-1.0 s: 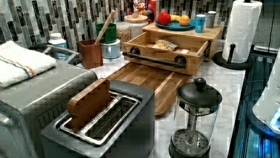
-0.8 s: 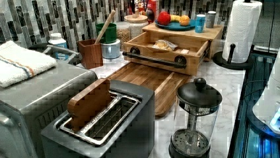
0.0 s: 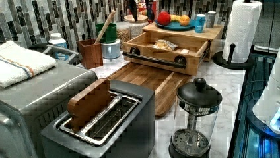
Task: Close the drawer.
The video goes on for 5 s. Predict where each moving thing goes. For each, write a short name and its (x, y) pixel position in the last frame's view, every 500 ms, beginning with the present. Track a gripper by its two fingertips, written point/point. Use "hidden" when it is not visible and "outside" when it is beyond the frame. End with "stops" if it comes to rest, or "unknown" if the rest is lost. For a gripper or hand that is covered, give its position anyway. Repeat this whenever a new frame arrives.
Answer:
wooden drawer with black handle: (166, 52) (166, 52) (166, 52) (166, 52) (166, 52) (166, 52) (169, 50) (172, 47) (175, 45) (178, 43) (179, 41)
black robot gripper: (136, 21)/(152, 19) (135, 27)/(147, 24) (136, 33)/(140, 30) (136, 44)/(138, 43) (135, 61)/(136, 60) (146, 70)/(148, 69) (152, 68)/(154, 67) (156, 63)/(158, 62) (160, 59)/(162, 58) (163, 55)/(165, 55) (165, 53)/(167, 52)

